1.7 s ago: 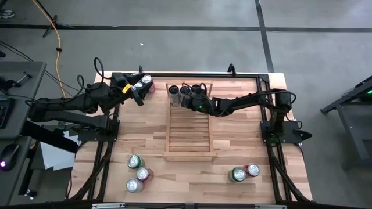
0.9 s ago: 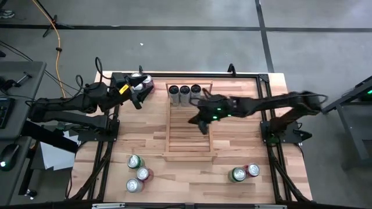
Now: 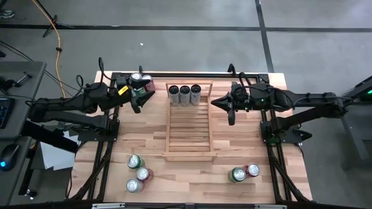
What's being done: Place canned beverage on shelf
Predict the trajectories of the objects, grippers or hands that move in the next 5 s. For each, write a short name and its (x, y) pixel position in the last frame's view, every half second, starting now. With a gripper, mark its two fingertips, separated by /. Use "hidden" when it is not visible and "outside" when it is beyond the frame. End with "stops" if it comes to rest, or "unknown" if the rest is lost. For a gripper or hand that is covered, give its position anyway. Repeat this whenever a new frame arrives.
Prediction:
green soda can: (140, 92) (140, 92) (140, 92) (140, 92) (140, 92) (140, 92) (141, 93) (144, 94) (155, 101) (167, 108) (174, 112)
robot's left gripper: (151, 81)/(155, 91) (150, 80)/(155, 90) (143, 68)/(154, 74) (129, 83)/(142, 85) (131, 83)/(143, 83) (132, 84)/(144, 85) (133, 87)/(145, 88) (135, 89)/(145, 90) (137, 85)/(146, 89) (164, 101)/(165, 112) (176, 105)/(178, 116)
robot's right gripper: (211, 102)/(211, 102) (210, 94)/(213, 89) (209, 93)/(215, 82) (210, 95)/(217, 86) (210, 95)/(217, 87) (206, 97)/(214, 89) (204, 98)/(212, 91) (204, 100)/(211, 93) (204, 103)/(210, 95) stops

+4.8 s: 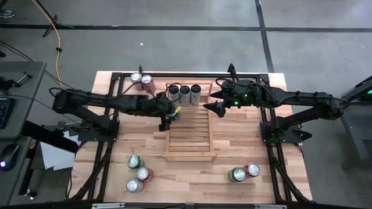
robot's left gripper: (174, 106)/(176, 118) (176, 101)/(178, 112) (176, 102)/(177, 112) (177, 102)/(179, 112) (177, 100)/(179, 113) (172, 87)/(177, 101) (169, 103)/(171, 110) (183, 119)/(183, 119) (181, 114)/(181, 114) (181, 111)/(181, 111) (176, 110)/(176, 110)

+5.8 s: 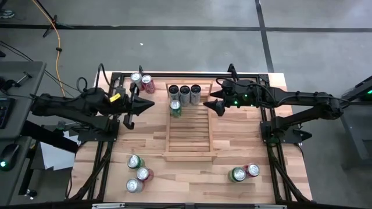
robot's left gripper: (155, 103)/(155, 103) (156, 104)/(156, 104) (156, 103)/(156, 104) (156, 102)/(156, 102) (156, 98)/(156, 99) (156, 93)/(156, 102) (158, 104)/(157, 109) stops
robot's right gripper: (204, 103)/(210, 95) (205, 102)/(209, 95) (206, 101)/(209, 97) (209, 111)/(209, 107) (209, 112)/(209, 109) (207, 110)/(208, 107) (206, 99)/(206, 96) (204, 99)/(207, 92) (208, 115)/(207, 99) (228, 164)/(229, 148) (237, 182)/(238, 165)

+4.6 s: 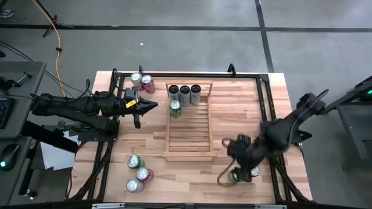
green soda can: (237, 175) hidden hidden hidden (226, 159) hidden hidden (188, 108) stops
robot's right gripper: (231, 171)/(232, 155) (238, 183)/(240, 166) (237, 184)/(239, 168) (237, 183)/(238, 171) (237, 172)/(236, 159) (203, 126)/(204, 114) (192, 116)/(196, 106) (188, 111)/(195, 103) (187, 111)/(195, 105) (186, 113)/(195, 108) (183, 113)/(195, 106)

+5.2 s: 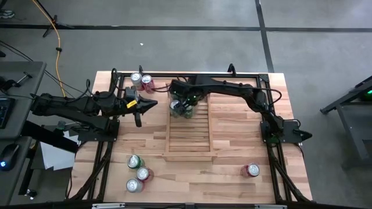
robot's left gripper: (158, 102)/(158, 102) (155, 99)/(158, 103) (166, 100)/(171, 107) (168, 102)/(174, 108) (170, 104)/(175, 111) (168, 105)/(172, 114) (159, 97)/(161, 105) (148, 90)/(147, 97) (152, 93)/(152, 101) stops
robot's right gripper: (183, 110)/(194, 102) (200, 106)/(209, 94) (211, 110)/(223, 101) (210, 114)/(223, 106) (208, 113)/(220, 106) (198, 114)/(210, 107) (190, 112)/(194, 99) (188, 112)/(189, 98) (188, 114)/(189, 101) (189, 112)/(192, 103) (189, 110)/(196, 105)

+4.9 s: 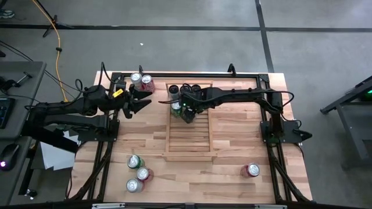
robot's left gripper: (152, 93)/(152, 101) (152, 93)/(152, 101) (152, 93)/(151, 100) (152, 93)/(151, 100) (152, 93)/(151, 100) (152, 93)/(151, 100) (152, 93)/(151, 100) (152, 93)/(153, 100) (159, 101)/(164, 105) (160, 102)/(161, 102) (167, 103)/(167, 103)
robot's right gripper: (189, 112)/(195, 106) (189, 107)/(197, 103) (186, 107)/(196, 103) (185, 109)/(196, 105) (185, 108)/(195, 104) (183, 106)/(194, 102) (182, 105)/(195, 99) (196, 107)/(207, 95) (205, 120)/(214, 109) (207, 111)/(219, 102) (205, 110)/(217, 102)

